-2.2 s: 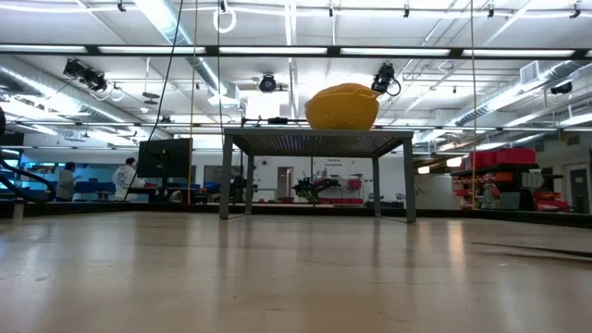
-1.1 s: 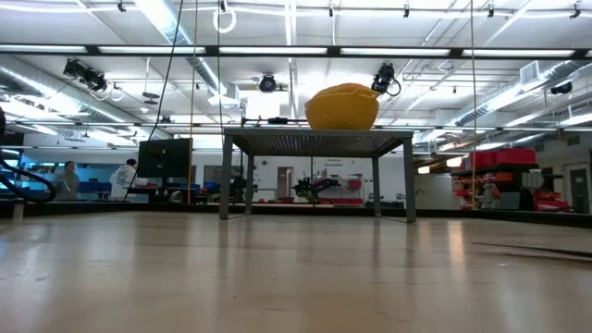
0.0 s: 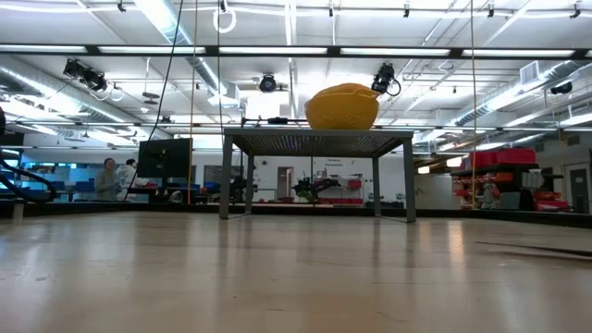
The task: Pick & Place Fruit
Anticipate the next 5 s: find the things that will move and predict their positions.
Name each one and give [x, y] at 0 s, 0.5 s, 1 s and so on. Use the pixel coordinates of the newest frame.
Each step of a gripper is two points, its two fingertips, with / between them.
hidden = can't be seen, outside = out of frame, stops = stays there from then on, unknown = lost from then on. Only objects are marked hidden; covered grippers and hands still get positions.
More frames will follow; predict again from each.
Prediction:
grey plastic knife: [563, 252] [563, 252] [563, 252] [563, 252] [563, 251] [562, 250] [561, 249] [553, 229] [545, 210] [524, 180] [470, 150]
robot's right gripper: outside outside outside outside outside outside outside outside outside outside outside/[588, 184]

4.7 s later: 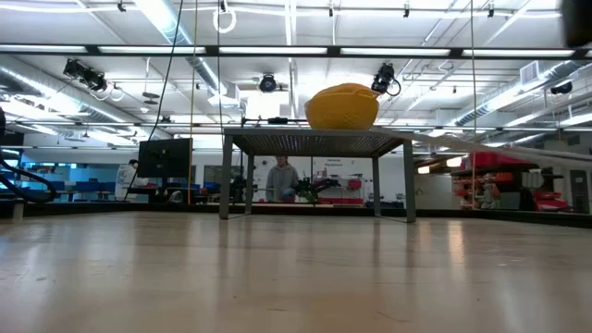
grey plastic knife: [496, 151] [453, 149] [396, 109] [372, 54] [345, 22] [338, 9] [339, 10] [331, 9] [329, 10] [331, 12] [327, 15]
robot's right gripper: outside [547, 181]/[542, 181] [447, 140]/[449, 141] [391, 73]/[395, 75] [355, 46]/[360, 47] [338, 22]/[343, 23] [339, 22]/[345, 22] [333, 23]/[338, 24] [328, 26]/[333, 27] [333, 31]/[338, 31] [332, 34]/[337, 34]

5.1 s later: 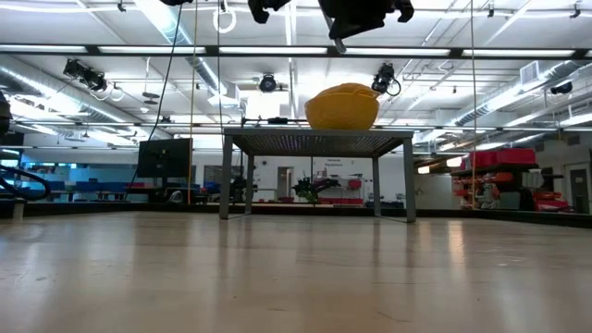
grey plastic knife: [327, 15] [324, 17] [324, 17] [324, 17] [324, 17] [324, 17] [324, 17] [314, 19] [303, 22] [291, 26] [276, 38]
robot's left gripper: outside outside outside outside outside outside outside outside outside outside [279, 20]/[279, 19]
robot's right gripper: [332, 35]/[337, 36] [328, 38]/[333, 39] [328, 38]/[333, 38] [328, 38]/[333, 38] [328, 38]/[333, 38] [328, 38]/[333, 38] [328, 38]/[333, 38] [327, 37]/[334, 37] [325, 19]/[342, 19] [325, 12]/[342, 11] [325, 12]/[342, 11]

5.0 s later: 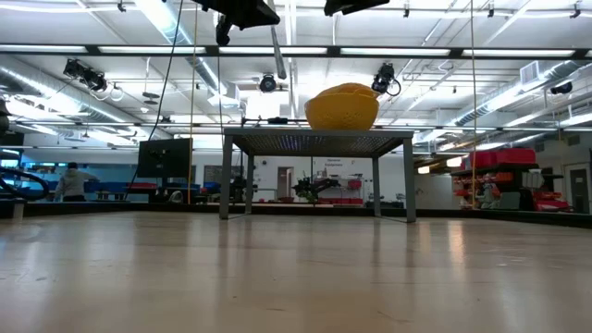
grey plastic knife: [275, 39] [265, 41] [265, 39] [262, 32] [260, 29] [258, 29] [253, 46] [263, 74] [261, 92] [258, 113] [253, 122]
robot's left gripper: [279, 20]/[279, 20] [272, 22]/[272, 22] [271, 19]/[271, 19] [263, 6]/[263, 6] [265, 6]/[265, 5] [265, 22]/[266, 22] [261, 31]/[261, 30] [275, 61]/[275, 61] [271, 79]/[272, 78] [275, 107]/[275, 106] [273, 121]/[274, 120]
robot's right gripper: [325, 12]/[342, 11] outside outside outside outside outside outside outside stops

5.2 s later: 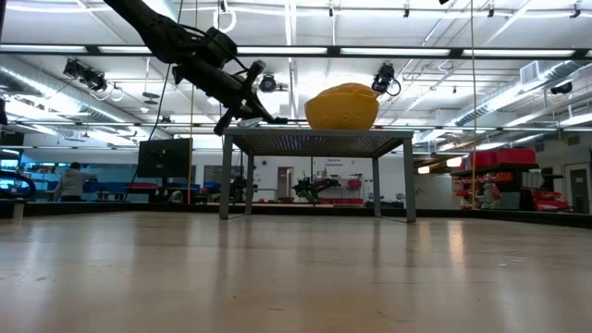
robot's left gripper: [271, 122]/[271, 121] [271, 118]/[271, 118] [265, 128]/[265, 128] [260, 136]/[261, 135] [264, 136]/[264, 135] [263, 136]/[264, 135] [261, 138]/[265, 135] [260, 139]/[265, 134] [257, 123]/[266, 115] [251, 77]/[256, 70] [253, 66]/[254, 65]

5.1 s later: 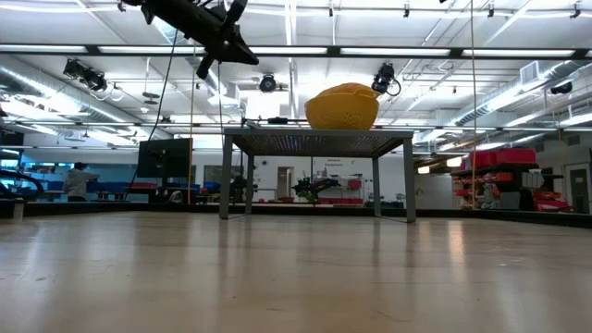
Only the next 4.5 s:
robot's left gripper: [256, 63]/[257, 63] [255, 12]/[255, 11] outside outside outside [238, 1]/[238, 1] [195, 39]/[195, 38] [169, 65]/[168, 65] [156, 89]/[156, 89] [145, 90]/[145, 90]

